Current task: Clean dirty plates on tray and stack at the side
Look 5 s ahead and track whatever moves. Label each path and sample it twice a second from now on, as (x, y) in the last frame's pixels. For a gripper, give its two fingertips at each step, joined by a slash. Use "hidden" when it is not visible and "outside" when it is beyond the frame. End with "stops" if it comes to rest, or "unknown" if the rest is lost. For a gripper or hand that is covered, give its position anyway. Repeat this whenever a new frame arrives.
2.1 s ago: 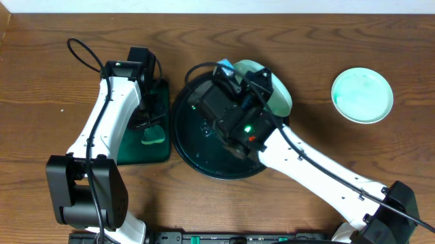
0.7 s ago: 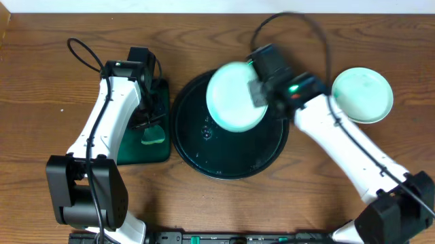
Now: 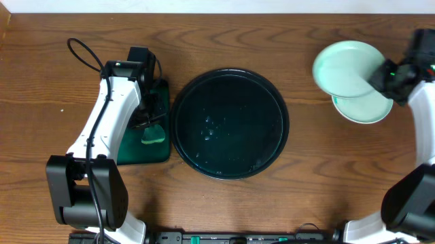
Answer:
pale green plate: (349, 69) (357, 89) (357, 90) (358, 90) (358, 90) (360, 93) (365, 98) stops
green sponge: (152, 127) (152, 125) (147, 123) (143, 126) stops
robot's left gripper: (150, 124)/(152, 123) (150, 123)/(152, 122) (147, 119)/(149, 118) (141, 124)/(144, 123) (141, 124)/(144, 123) (141, 126)/(144, 125) (141, 126)/(144, 125) (131, 127)/(155, 120) (129, 109)/(154, 102) (124, 98)/(157, 91) (84, 161)/(123, 157)
robot's right gripper: (383, 86)/(383, 86) (379, 109)/(379, 109) (373, 108)/(379, 115) (383, 111)/(384, 112) (390, 95)/(390, 95) (366, 108)/(366, 108) (385, 121)/(385, 121) (371, 107)/(380, 112) (343, 74)/(376, 83) (343, 52)/(390, 45) (352, 71)/(406, 59)

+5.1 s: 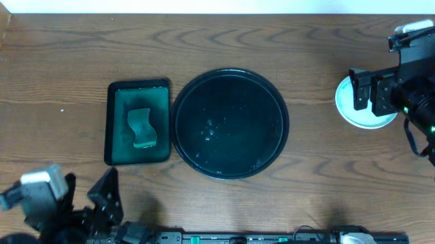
robot's left gripper: (78, 169)/(117, 165) (78, 184)/(117, 179) (81, 191)/(120, 188) stops
robot's right gripper: (351, 72)/(404, 59) (349, 77)/(401, 65) (348, 80)/(399, 68) (348, 81)/(399, 69) (345, 98)/(395, 87) (339, 104)/(386, 92) (318, 126)/(362, 105) (301, 148)/(340, 125) (299, 147)/(336, 129) (305, 144)/(339, 136) (306, 143)/(341, 136)

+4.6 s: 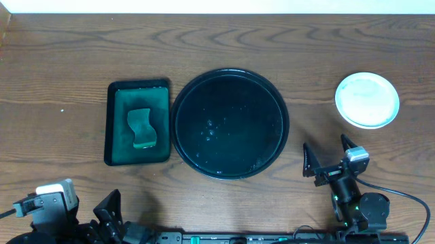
robot's left gripper: (82, 192)/(121, 188) (82, 192)/(121, 188) (82, 192)/(121, 188) (82, 192)/(121, 188) (77, 169)/(114, 159) (86, 155)/(116, 143) (103, 146)/(129, 136) (109, 142)/(134, 133) (113, 144)/(137, 135) stops

